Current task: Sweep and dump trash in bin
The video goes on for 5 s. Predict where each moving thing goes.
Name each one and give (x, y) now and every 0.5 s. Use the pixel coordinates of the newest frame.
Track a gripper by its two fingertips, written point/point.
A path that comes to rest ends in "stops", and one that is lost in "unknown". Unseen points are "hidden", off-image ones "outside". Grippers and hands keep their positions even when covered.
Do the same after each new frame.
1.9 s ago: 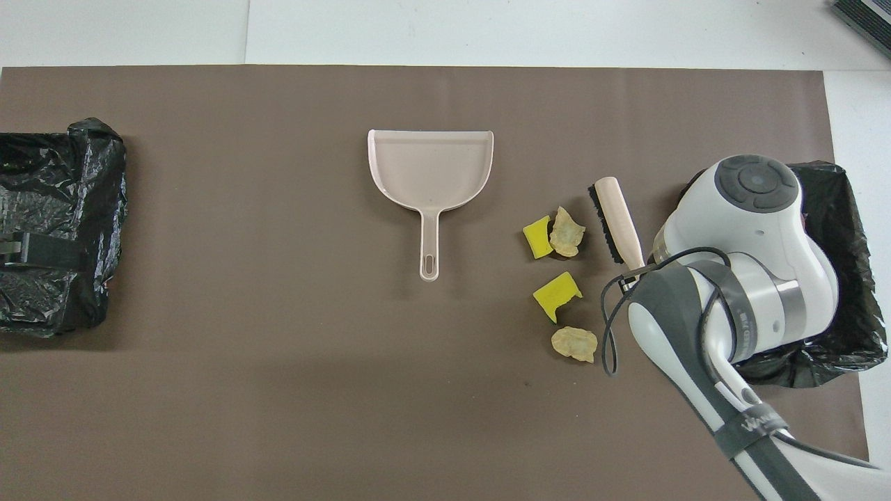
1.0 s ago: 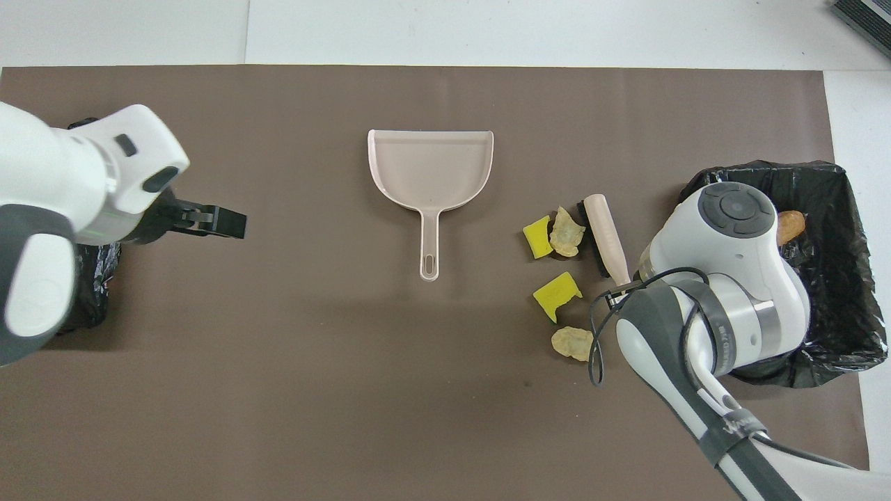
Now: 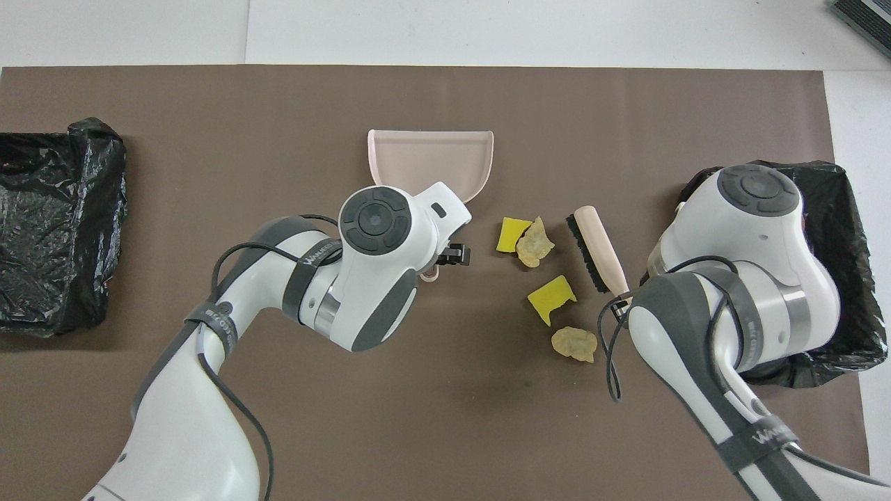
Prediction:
pale pink dustpan: (430, 180) (430, 180) (428, 180) (406, 180) (432, 181) (402, 220) (376, 272) (367, 288) stops
beige hand brush with black bristles: (607, 273) (625, 311) (623, 369) (587, 370) (553, 353) (572, 326) (577, 306) (576, 304) (558, 312) (524, 319) (455, 329)
small yellow sponge piece: (514, 234) (514, 234) (514, 234) (514, 234) (514, 234) (514, 234) (514, 234) (514, 234) (509, 234) (490, 233) (467, 236)
angular beige bread piece: (535, 244) (535, 244) (535, 244) (535, 244) (535, 244) (535, 244) (535, 244) (539, 246) (524, 256) (496, 263) (423, 277)
larger yellow sponge piece: (551, 298) (551, 298) (551, 298) (549, 297) (523, 287) (520, 284) (519, 284) (519, 284) (514, 298) (488, 299) (413, 314)
rounded bread piece with striped crust: (574, 344) (574, 344) (572, 343) (558, 336) (521, 320) (523, 319) (525, 319) (525, 319) (526, 322) (500, 332) (450, 352)
robot's left gripper: (453, 257)/(402, 253) (456, 249)/(406, 244) (441, 252)/(413, 248) (405, 253)/(388, 251) (385, 249)/(370, 239) (327, 261)/(317, 245) (282, 310)/(278, 292) stops
robot's right gripper: (644, 321)/(630, 326) (647, 366)/(630, 366) (627, 418)/(611, 414) (584, 419)/(569, 413) (550, 402)/(535, 397) (576, 379)/(560, 377) (595, 359)/(580, 359) (605, 347)/(590, 349) (583, 358)/(569, 362) (549, 364)/(535, 366) (478, 379)/(464, 383)

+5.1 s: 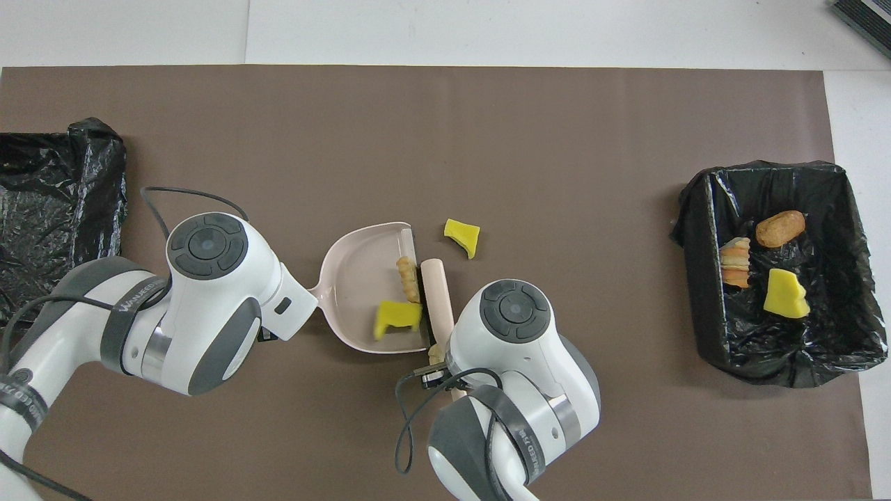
pale pink dustpan: (366, 288) (366, 288) (366, 288) (366, 288) (365, 287) (361, 283) (337, 264) (322, 294) (315, 324) stops
beige hand brush with black bristles: (441, 331) (433, 309) (476, 279) (445, 302) (437, 326) (485, 331) (480, 396) (453, 401) (448, 363) (407, 374) (364, 383)
small yellow sponge piece: (462, 237) (462, 237) (443, 241) (400, 253) (369, 268) (378, 263) (355, 242) (343, 271) (339, 299) stops
angular beige bread piece: (408, 280) (382, 265) (377, 265) (365, 268) (346, 275) (347, 274) (323, 256) (309, 281) (304, 308) stops
larger yellow sponge piece: (397, 317) (353, 295) (352, 299) (351, 307) (358, 317) (371, 313) (351, 292) (331, 323) (324, 350) (322, 353) (310, 350)
rounded bread piece with striped crust: (440, 356) (445, 362) (445, 362) hidden hidden (445, 362) (445, 362) (443, 353) (424, 331) (380, 334) (355, 339)
robot's left gripper: (275, 311)/(274, 293) (275, 311)/(274, 293) (275, 311)/(274, 293) (275, 311)/(274, 293) (275, 311)/(274, 293) (272, 310)/(269, 292) (245, 297)/(241, 279) (226, 311)/(226, 292) (220, 335)/(222, 317) stops
robot's right gripper: (464, 381)/(450, 384) (450, 364)/(436, 367) (548, 305)/(534, 309) (497, 334)/(485, 341) (466, 367)/(453, 375) (517, 382)/(501, 385) (484, 465)/(468, 462) (435, 459)/(421, 451) (443, 406)/(430, 400) (418, 429)/(403, 430) (353, 438)/(337, 438)

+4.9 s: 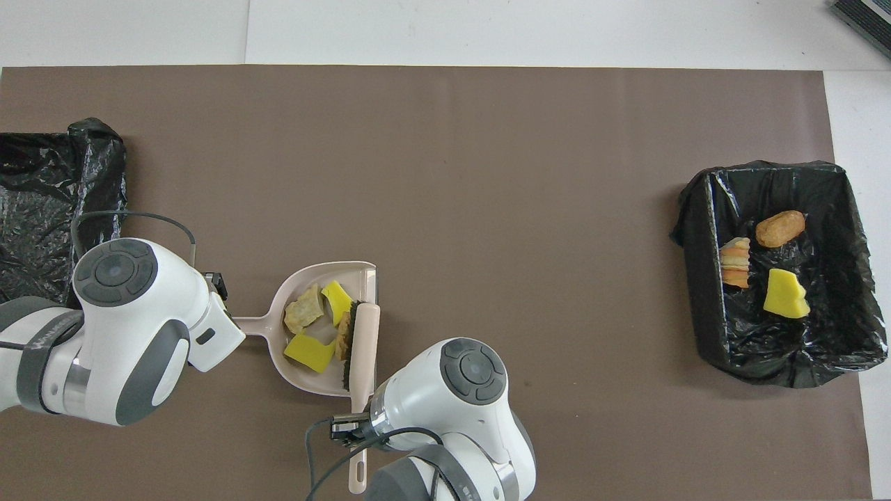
pale pink dustpan: (316, 327) (311, 323) (308, 322) (316, 321) (321, 323) (320, 329) (306, 328) (263, 312) (190, 284) (73, 285) (17, 292)
beige hand brush with black bristles: (361, 387) (374, 373) (418, 371) (434, 398) (397, 401) (352, 384) (350, 381) (379, 404) (380, 429) (387, 433) (386, 433)
small yellow sponge piece: (337, 301) (332, 296) (329, 296) (339, 293) (347, 295) (346, 302) (332, 301) (290, 284) (225, 252) (111, 251) (26, 257)
angular beige bread piece: (303, 309) (298, 307) (296, 308) (305, 301) (311, 302) (310, 309) (296, 309) (254, 292) (186, 260) (66, 256) hidden
larger yellow sponge piece: (310, 351) (307, 348) (305, 349) (310, 343) (315, 344) (308, 350) (295, 350) (254, 336) (183, 310) (57, 308) hidden
rounded bread piece with striped crust: (345, 335) (383, 349) (405, 358) (403, 358) (382, 357) (356, 359) (335, 358) (294, 343) (227, 319) (101, 320) (21, 326)
robot's left gripper: (220, 334)/(222, 316) (211, 335)/(212, 317) (213, 336)/(214, 318) (216, 320)/(219, 302) (231, 319)/(235, 301) (228, 325)/(232, 308) (216, 328)/(220, 310) (169, 319)/(172, 300) (75, 286)/(79, 265) outside outside
robot's right gripper: (367, 440)/(351, 441) (347, 425)/(331, 424) (431, 430)/(415, 432) (464, 464)/(448, 466) (418, 466)/(403, 468) (343, 443)/(327, 442) (334, 431)/(317, 430) (402, 463)/(384, 464) outside outside (413, 486)/(375, 491)

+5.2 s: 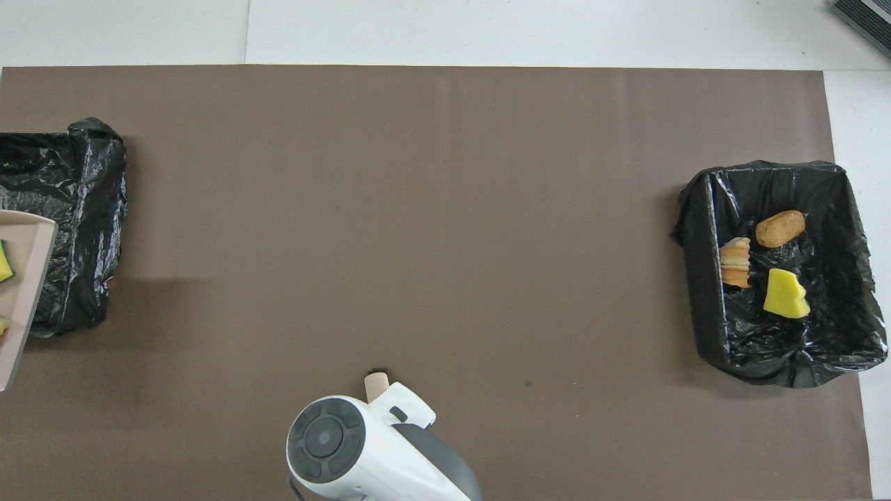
pale pink dustpan: (7, 295) (2, 228) hidden hidden (1, 264) hidden hidden hidden (179, 155) (289, 148) (347, 166)
small yellow sponge piece: (1, 260) hidden hidden hidden (42, 231) (42, 231) (42, 231) (42, 231) (42, 231) hidden (42, 231)
rounded bread piece with striped crust: (1, 328) hidden hidden hidden (47, 263) (47, 268) (47, 270) (47, 270) (47, 270) hidden (47, 270)
robot's left gripper: outside outside outside outside outside outside outside outside (98, 231)/(82, 215) (267, 234)/(247, 230) (333, 244)/(315, 240)
robot's right gripper: (421, 468)/(366, 473) (492, 366)/(430, 379) (572, 306)/(509, 323) (660, 268)/(594, 278) (816, 237)/(746, 237) (884, 242)/(808, 238) (882, 249)/(804, 245) stops

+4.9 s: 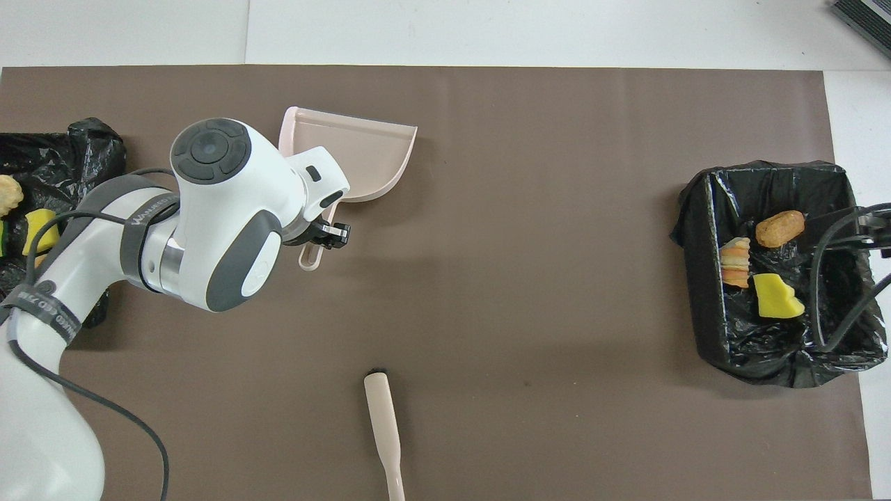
pale pink dustpan: (344, 164) (377, 182) stops
robot's left gripper: (329, 241)/(311, 238) (367, 259)/(350, 257) (372, 262)/(355, 261) (375, 264)/(341, 261) (345, 240)/(288, 238) (228, 234)/(158, 242) (92, 232)/(8, 235) (90, 265)/outside (80, 272)/outside (74, 269)/outside (72, 268)/outside

